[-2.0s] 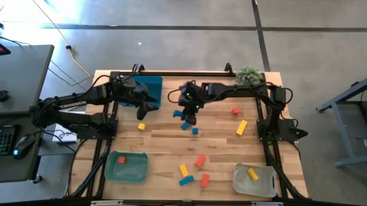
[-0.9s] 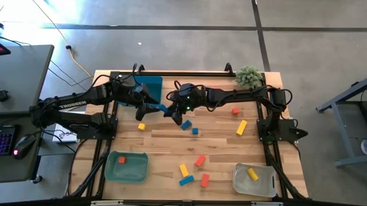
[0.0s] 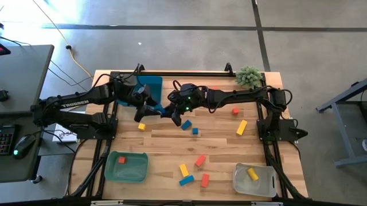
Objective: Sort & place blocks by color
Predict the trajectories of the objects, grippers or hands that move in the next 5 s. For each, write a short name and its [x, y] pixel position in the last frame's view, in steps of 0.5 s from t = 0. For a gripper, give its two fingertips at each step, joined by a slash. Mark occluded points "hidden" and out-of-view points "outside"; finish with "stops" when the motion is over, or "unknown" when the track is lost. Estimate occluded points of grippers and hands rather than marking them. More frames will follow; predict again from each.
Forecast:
blue arch block: [160, 109] [160, 109] [160, 109] [154, 103] [146, 97] stops
robot's left gripper: [162, 108]/[161, 115] [164, 111]/[163, 114] [164, 111]/[163, 114] [158, 101]/[159, 104] [149, 95]/[151, 97] [147, 95]/[149, 98] [146, 94]/[150, 98] [151, 84]/[155, 88] [154, 87]/[158, 91] [154, 87]/[158, 92] [153, 89]/[156, 93]
robot's right gripper: [161, 115]/[162, 112] [162, 116]/[162, 113] [161, 117]/[162, 112] [164, 112]/[166, 106] [171, 112]/[175, 107] [174, 99]/[179, 94] [181, 84]/[187, 81] [186, 88]/[191, 84] [189, 93]/[194, 90] [192, 93]/[192, 93] [189, 101]/[189, 101]

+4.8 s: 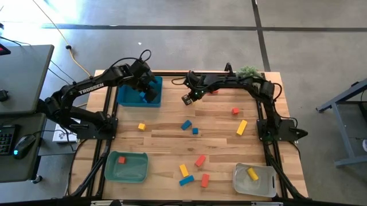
yellow arch block: [192, 98] hidden hidden hidden hidden [249, 165] [247, 173] hidden hidden hidden hidden
robot's left gripper: [153, 89]/[156, 93] [153, 89]/[156, 94] [154, 90]/[157, 94] [161, 94]/[165, 98] [174, 99]/[177, 102] [178, 100]/[181, 104] [182, 106]/[185, 110] [186, 115]/[189, 119] [185, 118]/[188, 123] stops
robot's right gripper: [191, 98]/[191, 98] [190, 107]/[190, 107] [210, 119]/[210, 119] [230, 137]/[230, 137] [244, 154]/[244, 154] [254, 166]/[254, 166] [252, 172]/[252, 172] [249, 174]/[249, 174] [251, 174]/[252, 174] [251, 174]/[251, 174] [249, 176]/[253, 174]

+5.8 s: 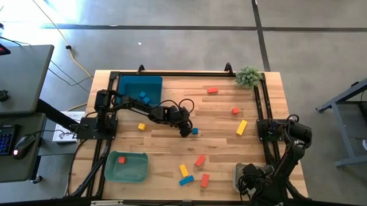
blue rectangular block: hidden hidden hidden [160, 90] [151, 85] [147, 84] [147, 84] [149, 85] stops
robot's left gripper: [184, 120]/[187, 124] [185, 122]/[186, 125] [184, 112]/[185, 116] [166, 88]/[168, 92] [149, 82]/[151, 85] [143, 78]/[146, 81] [142, 77]/[146, 81] [142, 77]/[146, 81] [142, 77]/[146, 81] [142, 76]/[147, 81] [143, 74]/[148, 78]
robot's right gripper: [248, 175]/[252, 173] [246, 174]/[250, 171] [243, 172]/[248, 170] [225, 150]/[230, 148] [218, 130]/[222, 128] [219, 118]/[223, 115] [223, 109]/[227, 106] [229, 104]/[232, 100] [235, 108]/[239, 106] stops

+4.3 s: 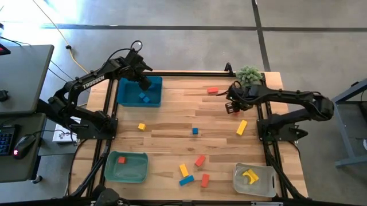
red cube: [235, 111] [235, 111] [235, 111] hidden hidden [205, 100] [198, 103] [194, 102] stops
robot's left gripper: [142, 77]/[147, 81] [143, 75]/[148, 79] [143, 74]/[148, 78] [143, 74]/[149, 78] [148, 77]/[153, 80] [161, 92]/[163, 95] [173, 104]/[174, 106] [182, 103]/[181, 103] [188, 97]/[187, 95] [190, 97]/[189, 97] [195, 100]/[194, 99]
robot's right gripper: [236, 108]/[241, 107] [233, 109]/[240, 108] [233, 110]/[239, 109] [234, 111]/[237, 110] [225, 106]/[228, 105] [206, 99]/[209, 98] [196, 106]/[198, 103] [194, 107]/[194, 103] [194, 102]/[194, 97] stops

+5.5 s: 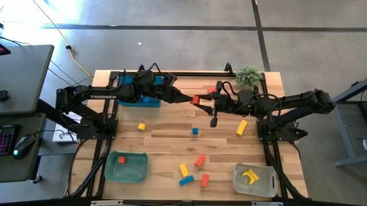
red cube: [195, 100] [194, 99] [192, 99] [190, 100] [182, 109] hidden hidden hidden hidden hidden hidden
robot's left gripper: [194, 101]/[193, 100] [194, 100]/[193, 99] [195, 101]/[195, 101] [194, 103]/[194, 103] [185, 109]/[186, 110] [161, 127]/[162, 129] [134, 142]/[136, 146] [128, 152]/[128, 156] [129, 153]/[129, 157] [133, 159]/[134, 164] [133, 160]/[135, 167]
robot's right gripper: [194, 104]/[194, 99] [192, 102]/[193, 97] [190, 102]/[191, 97] [190, 104]/[192, 96] [190, 109]/[193, 98] [191, 108]/[193, 98] [191, 100]/[195, 92] [193, 102]/[197, 95] [201, 118]/[205, 113] [224, 128]/[231, 124] [237, 133]/[244, 128]

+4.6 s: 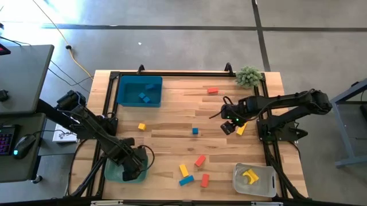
long yellow block: [241, 128] hidden hidden hidden hidden hidden hidden [228, 149] [241, 168] [247, 180] [243, 183]
robot's left gripper: [134, 160]/[134, 165] [132, 160]/[134, 168] [137, 157]/[139, 165] [149, 132]/[152, 140] [151, 123]/[153, 131] [152, 118]/[154, 126] [152, 115]/[155, 123] [157, 116]/[161, 122] stops
robot's right gripper: [228, 129]/[234, 125] [238, 134]/[245, 128] [239, 131]/[247, 127] [237, 127]/[246, 127] [236, 128]/[245, 131] [240, 131]/[243, 131] [230, 137]/[233, 136] [228, 155]/[229, 153] [246, 175]/[247, 171] [255, 187]/[257, 184] [251, 188]/[256, 181]

